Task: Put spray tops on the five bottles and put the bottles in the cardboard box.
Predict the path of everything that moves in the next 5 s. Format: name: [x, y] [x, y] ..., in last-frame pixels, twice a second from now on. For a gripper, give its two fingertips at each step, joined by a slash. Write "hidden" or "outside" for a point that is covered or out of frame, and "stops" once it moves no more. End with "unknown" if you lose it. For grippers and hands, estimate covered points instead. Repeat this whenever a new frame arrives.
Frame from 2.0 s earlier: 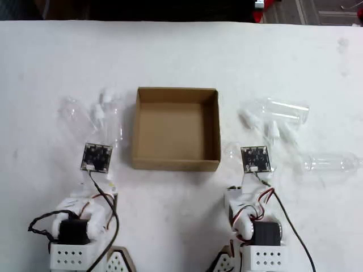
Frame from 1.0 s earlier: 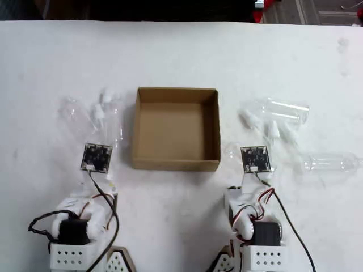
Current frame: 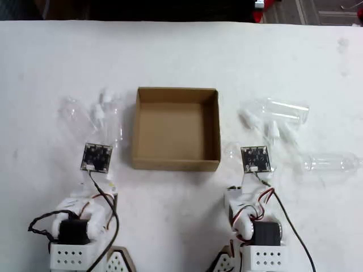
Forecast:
left gripper: [100, 185]/[105, 186] [104, 185]/[108, 186] [105, 185]/[110, 186] [105, 185]/[110, 186] [105, 185]/[110, 186] [105, 185]/[110, 186] [105, 185]/[110, 186] [105, 184]/[110, 185] [105, 184]/[110, 185] [105, 184]/[110, 185] [105, 173]/[109, 174]
right gripper: [233, 186]/[238, 186] [233, 186]/[238, 186] [232, 175]/[237, 175] [225, 148]/[232, 148] [202, 131]/[224, 123] [188, 126]/[217, 115] [192, 133]/[220, 123] [205, 128]/[232, 119] [216, 125]/[240, 116] [220, 121]/[231, 117] [218, 123]/[224, 120]

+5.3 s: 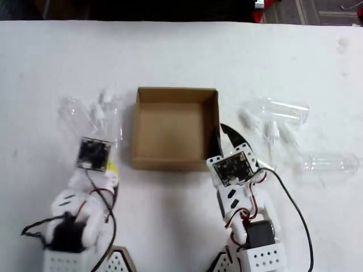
left gripper: [103, 156]/[108, 158] [82, 135]/[86, 137] [75, 141]/[79, 143] [68, 147]/[72, 150] [64, 151]/[68, 153] [72, 143]/[76, 144] [79, 136]/[84, 135] [86, 92]/[92, 91] [53, 61]/[61, 59] [55, 75]/[66, 74] [56, 89]/[70, 89]
right gripper: [216, 126]/[221, 124] [216, 126]/[221, 124] [216, 127]/[220, 124] [216, 127]/[220, 125] [216, 128]/[220, 125] [216, 129]/[220, 126] [216, 129]/[220, 126] [216, 129]/[220, 126] [216, 129]/[220, 126] [212, 131]/[217, 129] [209, 134]/[214, 131]

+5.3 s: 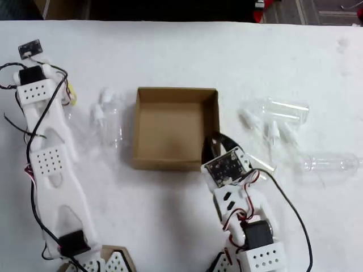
clear plastic bottle: [78, 121] [79, 124] [78, 125] [77, 125] [76, 126] [74, 101] [72, 76] [73, 62] [87, 92] [103, 107] [121, 95]
left gripper: [57, 97]/[73, 97] [61, 105]/[74, 103] [62, 106]/[75, 104] [63, 107]/[75, 104] [65, 108]/[75, 105] [51, 69]/[66, 67] [38, 31]/[56, 30] [31, 7]/[53, 7] [50, 40]/[72, 41] [71, 58]/[92, 59] [93, 53]/[111, 54]

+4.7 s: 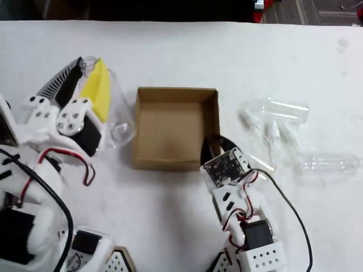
clear plastic bottle: [111, 103] [128, 91] [148, 86] [162, 76] [158, 89] [154, 97] [153, 100] [154, 96] [151, 95] [149, 95] [148, 94]
left gripper: [81, 57]/[100, 57] [103, 52]/[121, 53] [132, 50]/[150, 54] [150, 41]/[166, 46] [150, 60]/[163, 64] [147, 71]/[159, 73] [145, 75]/[157, 77] [147, 70]/[159, 73] [143, 69]/[155, 71] [142, 69]/[154, 71] [140, 69]/[152, 71]
right gripper: [206, 137]/[212, 134] [206, 137]/[212, 134] [206, 137]/[212, 134] [216, 133]/[221, 130] [219, 131]/[224, 128] stops

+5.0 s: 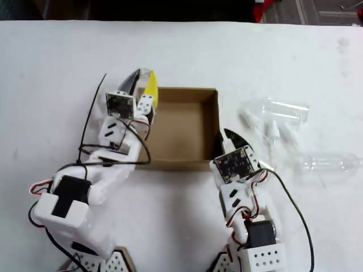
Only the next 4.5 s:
clear plastic bottle: [148, 94] [150, 99] [151, 101] [156, 101] stops
left gripper: [140, 69]/[152, 71] [141, 73]/[155, 74] [138, 74]/[153, 75] [127, 68]/[141, 67] [94, 67]/[108, 62] [103, 81]/[117, 79] [107, 91]/[121, 90] [109, 94]/[123, 93] [109, 95]/[123, 94] [112, 97]/[124, 96]

